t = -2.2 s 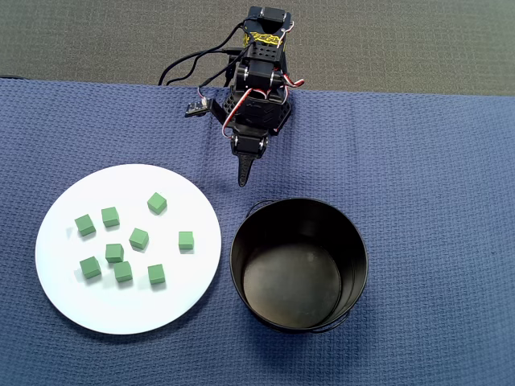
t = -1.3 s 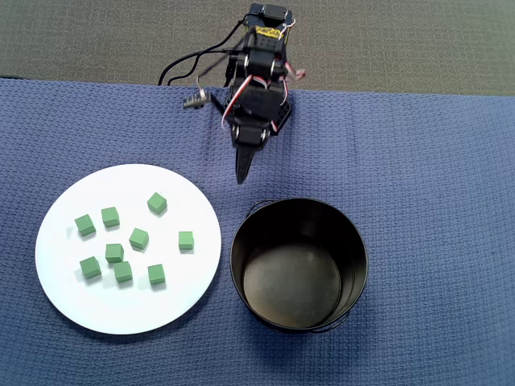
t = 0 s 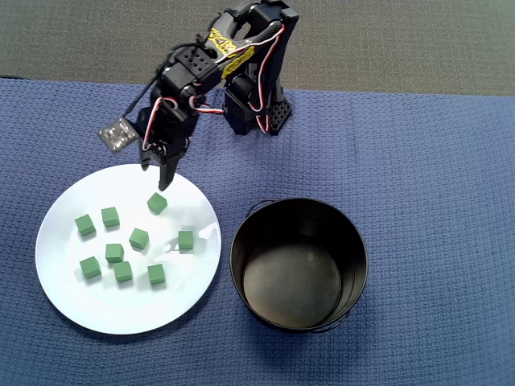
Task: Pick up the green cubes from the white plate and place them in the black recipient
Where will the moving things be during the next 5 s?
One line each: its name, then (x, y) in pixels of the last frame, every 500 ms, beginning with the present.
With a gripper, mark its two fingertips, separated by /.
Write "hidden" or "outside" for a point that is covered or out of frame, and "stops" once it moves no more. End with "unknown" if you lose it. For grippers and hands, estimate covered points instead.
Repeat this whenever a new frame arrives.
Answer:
green cube: (157, 203) (157, 203) (157, 203) (157, 203) (157, 203) (155, 202) (158, 193) (196, 196) (249, 213) (286, 244) (315, 269)
gripper: (144, 175)/(153, 185) (130, 184)/(145, 193) (131, 199)/(147, 208) (137, 204)/(154, 216) (142, 203)/(160, 216) (146, 205)/(159, 215) (150, 205)/(152, 207) (168, 181)/(170, 183) (258, 221)/(260, 223) (255, 229)/(272, 245) (182, 232)/(176, 252)

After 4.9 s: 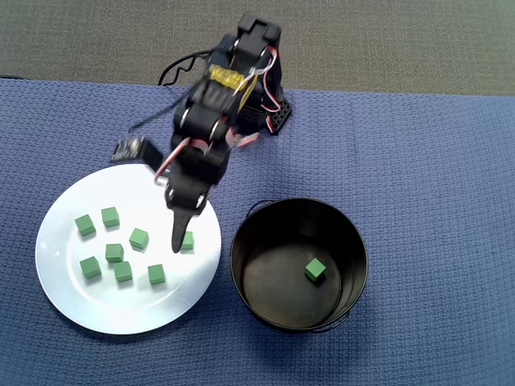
green cube: (186, 240) (186, 240) (186, 240) (186, 240) (186, 240) (186, 240) (186, 240) (183, 236) (199, 229) (246, 240) (289, 270)
gripper: (184, 225)/(180, 245) (196, 238)/(189, 258) (192, 220)/(194, 242) (178, 224)/(183, 243) (178, 229)/(182, 247) (180, 232)/(183, 245) (186, 233)/(188, 242) (189, 234)/(189, 237) (179, 211)/(179, 213) (293, 242)/(294, 244) (262, 233)/(271, 255)

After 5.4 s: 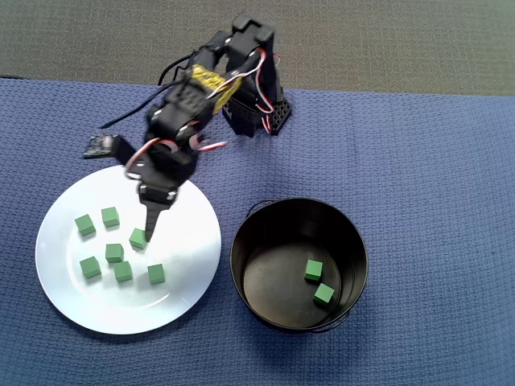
green cube: (139, 239) (139, 239) (139, 239) (139, 239) (139, 239) (141, 236) (140, 221) (191, 219) (304, 269) (329, 267) (329, 266)
gripper: (155, 216)/(150, 234) (140, 222)/(130, 234) (139, 225)/(129, 239) (146, 228)/(139, 243) (144, 233)/(138, 246) (144, 233)/(143, 236) (144, 224)/(143, 227) (185, 211)/(184, 213) (314, 246)/(317, 253) (240, 222)/(246, 237) (139, 199)/(145, 213)

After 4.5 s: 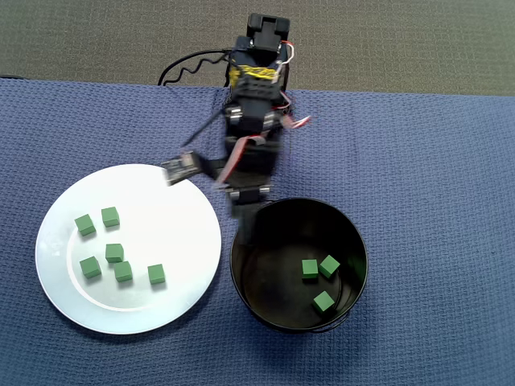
green cube: (110, 217) (110, 217) (110, 217) (110, 217) (110, 217) (110, 217) (110, 217) (110, 217) (110, 217) (110, 214) (146, 212)
gripper: (230, 221)/(236, 236) (136, 199)/(143, 213) (110, 209)/(119, 221) (110, 212)/(118, 223) (110, 211)/(114, 230) (108, 206)/(110, 226) (106, 212)/(108, 226) (103, 214)/(105, 225) (100, 215)/(101, 222) (105, 214)/(106, 219) (105, 213)/(105, 215)

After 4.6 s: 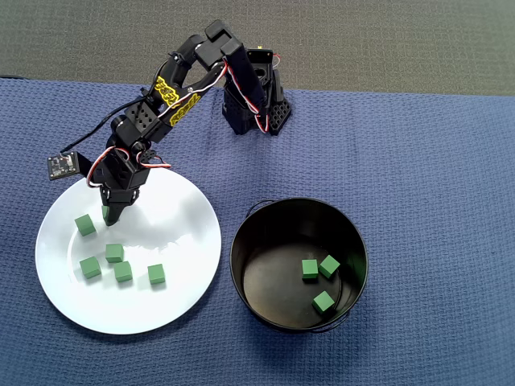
green cube: (110, 214) (152, 212) (193, 210) (236, 226) (281, 270) (291, 278) stops
gripper: (105, 214)/(106, 218) (106, 211)/(107, 213) (118, 194)/(117, 196) (268, 217)/(268, 218) (272, 221)/(276, 229) (187, 213)/(193, 222) (105, 212)/(111, 223) (100, 209)/(105, 221) (88, 212)/(93, 224) (82, 218)/(86, 229) (78, 218)/(81, 229)

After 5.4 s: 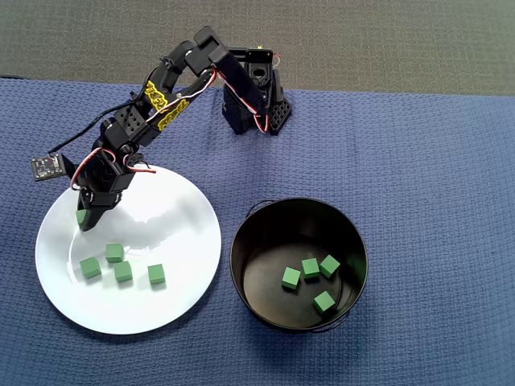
green cube: (323, 302) (323, 302) (323, 302) (322, 304) (317, 312) stops
green cube: (85, 219) (81, 205) (154, 193) (282, 232) (329, 286) stops
gripper: (78, 219)/(79, 224) (75, 215)/(75, 217) (137, 190)/(136, 191) (293, 227)/(293, 229) (239, 234)/(246, 245) (130, 230)/(135, 243) (151, 240)/(149, 256) (155, 264)/(152, 279) (158, 266)/(157, 282) (160, 269)/(160, 286) (159, 271)/(161, 286)

